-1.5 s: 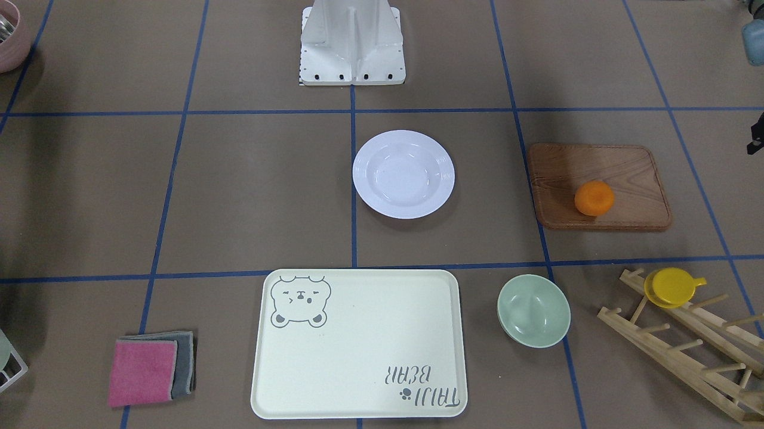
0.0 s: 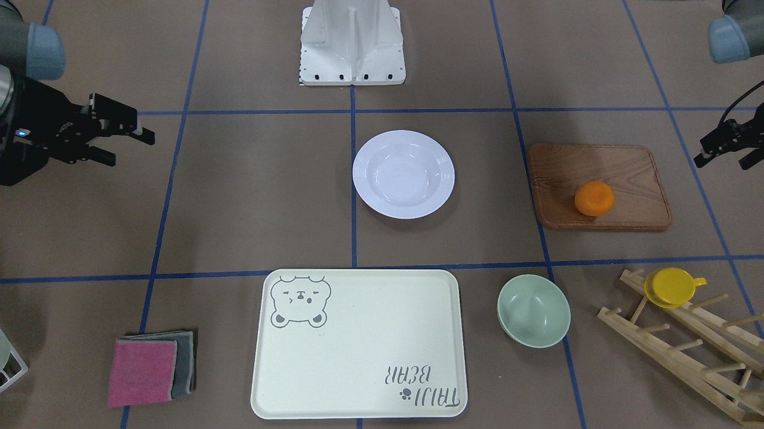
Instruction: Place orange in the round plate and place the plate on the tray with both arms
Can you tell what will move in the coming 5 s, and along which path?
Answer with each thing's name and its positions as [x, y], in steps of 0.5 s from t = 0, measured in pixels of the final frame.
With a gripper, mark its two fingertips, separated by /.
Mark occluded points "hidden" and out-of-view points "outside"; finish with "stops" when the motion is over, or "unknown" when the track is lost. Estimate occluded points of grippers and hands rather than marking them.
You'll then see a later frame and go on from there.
orange: [594, 198] [594, 198] [594, 198] [595, 198] [597, 199] [571, 201] [540, 204] [484, 196] [443, 184] [423, 174] [422, 175]
robot's left gripper: [740, 166]/[698, 164] [695, 176]/[654, 175] [639, 179]/[599, 180] [621, 186]/[582, 188] [616, 200]/[580, 202] [602, 202]/[572, 204] [560, 205]/[530, 209] [495, 199]/[464, 202] [454, 183]/[424, 186] [439, 175]/[408, 177] [441, 171]/[405, 172]
robot's right gripper: [155, 141]/[118, 161] [256, 146]/[226, 162] [289, 138]/[261, 151] [300, 133]/[273, 146] [309, 127]/[283, 142] [319, 121]/[295, 138] [329, 125]/[309, 142] [341, 140]/[320, 154] [356, 152]/[334, 165] [364, 160]/[342, 172] [368, 163]/[346, 174]

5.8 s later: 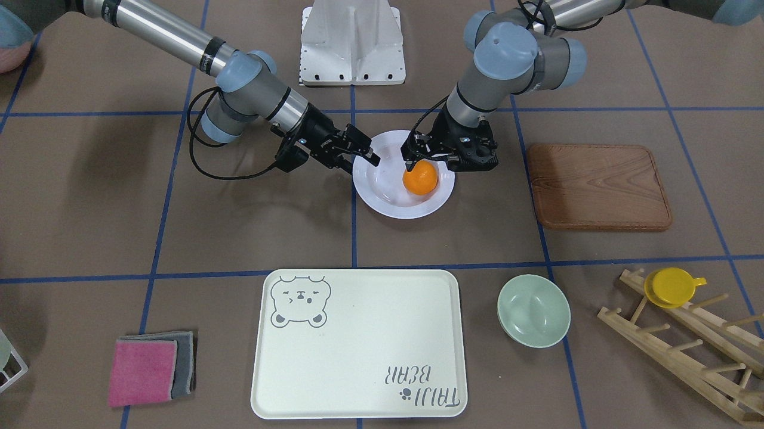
orange: [420, 178] [426, 179] [433, 181] [434, 196] [426, 240] [418, 285] [403, 329] [386, 343] [372, 339] [365, 336] [366, 340]
white round plate: [403, 174] [410, 174] [416, 173] [418, 186] [411, 227] [404, 269] [391, 310] [376, 323] [368, 324] stops
robot's left gripper: [448, 167]/[411, 168] [453, 167]/[416, 168] [464, 168]/[427, 167] [495, 165]/[456, 162] [546, 172]/[506, 165] [580, 180]/[539, 172] [586, 183]/[545, 174] [587, 183]/[545, 175] [589, 183]/[548, 175] [597, 184]/[555, 176] [681, 179]/[636, 169]
robot's right gripper: [377, 162]/[355, 172] [379, 162]/[363, 170] [383, 159]/[380, 161] [384, 158]/[383, 159] [385, 158]/[384, 158] [378, 203]/[377, 204] [358, 268]/[357, 268] [348, 282]/[347, 282] [348, 275]/[333, 272] [316, 212]/[273, 217] [220, 188]/[162, 200]

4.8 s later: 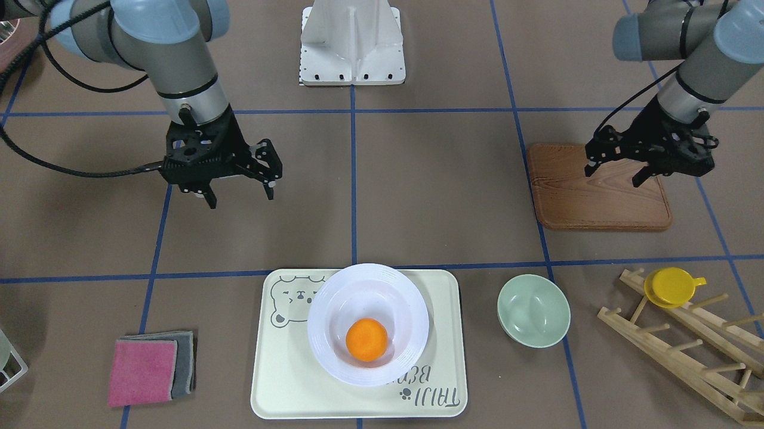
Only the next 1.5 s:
robot's left gripper: [632, 184]/[589, 174] [735, 176]/[688, 164] outside/[728, 165] outside/[740, 165]
robot's right gripper: [269, 196]/[217, 205] [150, 184]/[90, 194] [38, 175]/outside outside

